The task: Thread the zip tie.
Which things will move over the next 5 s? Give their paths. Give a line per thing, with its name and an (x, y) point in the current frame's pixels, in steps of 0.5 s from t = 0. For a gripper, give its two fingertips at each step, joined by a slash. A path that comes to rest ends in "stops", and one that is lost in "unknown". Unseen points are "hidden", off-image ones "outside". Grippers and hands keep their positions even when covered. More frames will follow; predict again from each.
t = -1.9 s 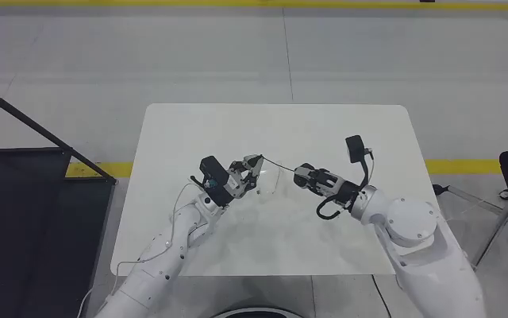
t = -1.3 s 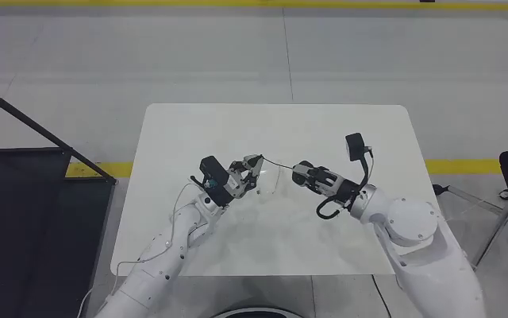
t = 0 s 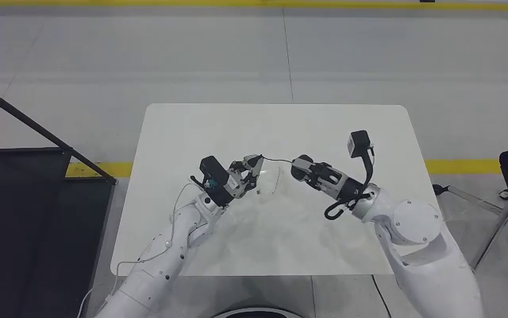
robot's right gripper: (293, 161)/(293, 161) (293, 158)/(293, 158) (290, 161)/(290, 161) (288, 167)/(288, 167) (289, 170)/(289, 170) (291, 162)/(291, 162) (294, 162)/(294, 162) (293, 161)/(293, 161) (293, 162)/(293, 162) (286, 166)/(286, 166) (282, 168)/(283, 168)

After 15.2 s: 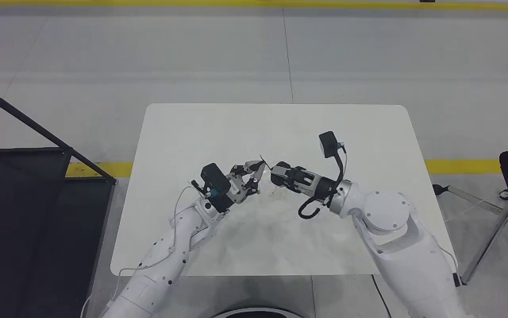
black zip tie: (269, 167) (270, 167) (271, 167) (271, 164) (270, 160) (270, 156) (271, 153) stops
robot's left gripper: (264, 160)/(265, 161) (266, 162)/(267, 163) (269, 165)/(269, 165) (264, 161)/(264, 161) (262, 159)/(263, 160) (258, 146)/(258, 146) (263, 147)/(263, 147) (267, 145)/(267, 146) (271, 149)/(271, 149) stops
robot's right gripper: (272, 169)/(272, 169) (272, 167)/(272, 168) (273, 167)/(273, 167) (273, 168)/(273, 168) (285, 169)/(291, 181) (316, 176)/(305, 180) (314, 178)/(300, 179) (309, 189)/(294, 181) (282, 189)/(276, 184) (277, 184)/(274, 181) (278, 182)/(275, 180)

